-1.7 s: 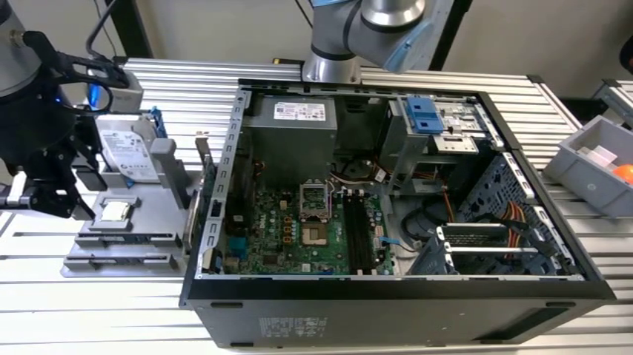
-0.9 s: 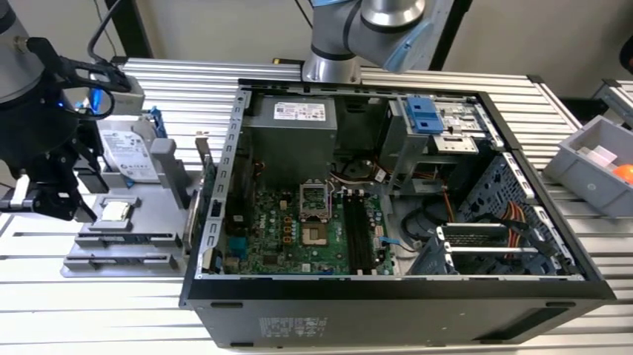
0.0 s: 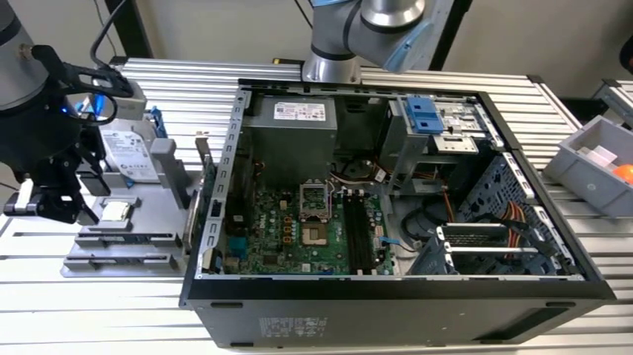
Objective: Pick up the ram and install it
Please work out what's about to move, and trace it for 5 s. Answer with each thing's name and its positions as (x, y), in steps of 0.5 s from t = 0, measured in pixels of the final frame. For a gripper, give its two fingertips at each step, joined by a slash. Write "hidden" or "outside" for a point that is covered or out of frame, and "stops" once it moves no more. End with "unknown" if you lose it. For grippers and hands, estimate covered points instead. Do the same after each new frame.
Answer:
gripper: (103, 174)/(77, 233) (104, 175)/(78, 235) (105, 177)/(79, 236) (105, 178)/(81, 238) (107, 180)/(82, 239) (107, 182)/(83, 241) (108, 183)/(84, 242) (109, 185)/(86, 244) (110, 188)/(86, 247) (110, 191)/(86, 251) (110, 194)/(86, 253)

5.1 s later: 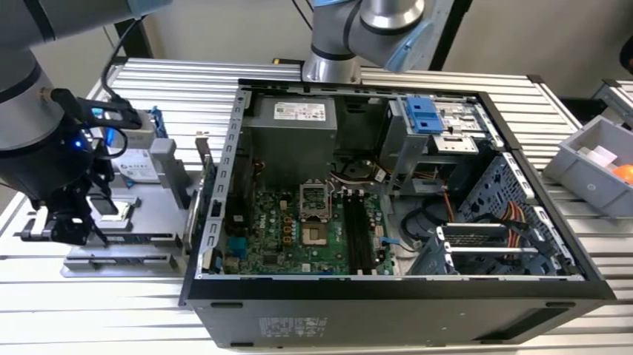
gripper: (110, 194)/(86, 253) (112, 196)/(87, 255) (114, 198)/(89, 257) (115, 200)/(90, 258) (117, 202)/(92, 261) (118, 204)/(94, 262) (119, 206)/(95, 264) (119, 208)/(96, 266) (121, 211)/(98, 269) (121, 214)/(99, 272) (122, 217)/(100, 275)

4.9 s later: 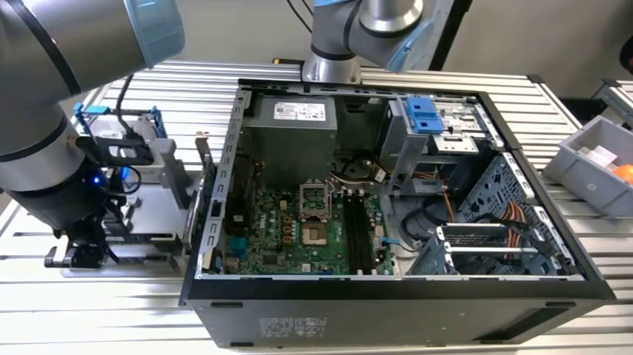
gripper: (122, 217)/(100, 275) (123, 218)/(101, 276) (124, 220)/(102, 277) (124, 221)/(102, 278) (124, 222)/(102, 279) (124, 224)/(102, 281) (125, 226)/(103, 283) stops

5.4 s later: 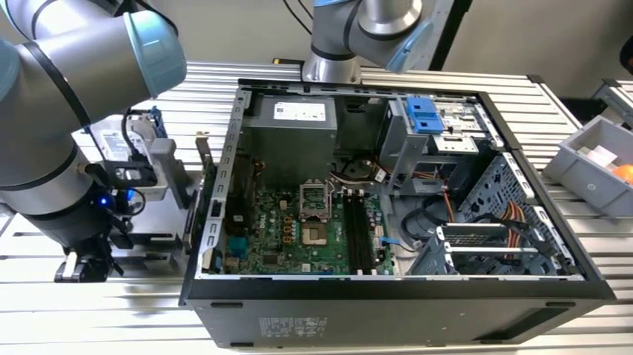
gripper: (126, 231)/(105, 287) (126, 231)/(105, 287) (127, 231)/(105, 287) (126, 231)/(105, 288) (126, 231)/(105, 288) (126, 231)/(105, 288) (124, 240)/(110, 279) (120, 261)/(120, 261) stops

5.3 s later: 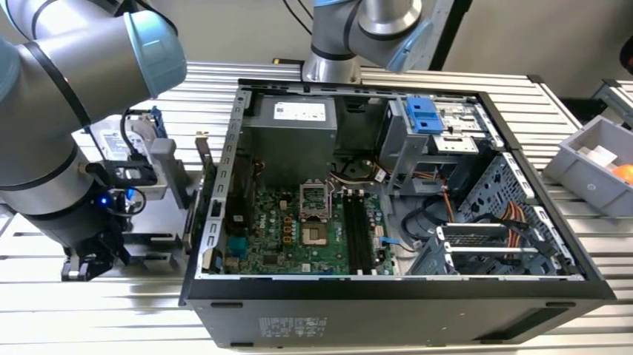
RAM stick: (119, 261) (119, 261) (118, 261) (118, 260) (117, 259) (116, 258) (115, 256) (113, 255) (113, 254) stops
gripper: (120, 261)/(120, 261) (120, 261)/(120, 261) (120, 261)/(120, 261) (119, 261)/(119, 261) (118, 260)/(118, 260) (117, 258)/(117, 258) (116, 257)/(116, 257) (115, 255)/(115, 255) (113, 254)/(113, 254) stops

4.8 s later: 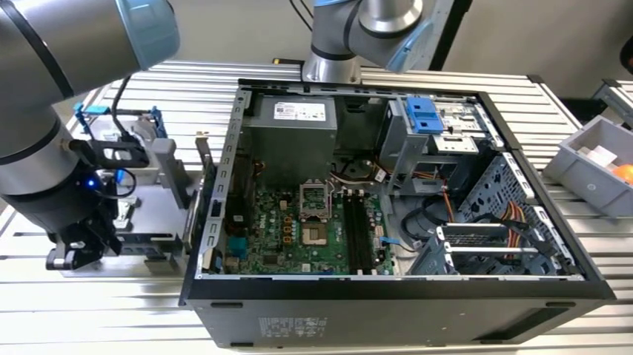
RAM stick: (111, 251) (109, 250) (108, 249) (108, 247) (106, 246) (105, 244) (104, 242) (102, 241) (100, 239) stops
gripper: (111, 251)/(111, 251) (110, 250)/(110, 250) (109, 249)/(109, 249) (108, 247)/(108, 247) (107, 246)/(107, 246) (106, 244)/(106, 244) (105, 243)/(105, 243) (103, 241)/(103, 241) (102, 239)/(102, 239) (100, 237)/(100, 237) (98, 235)/(98, 235)

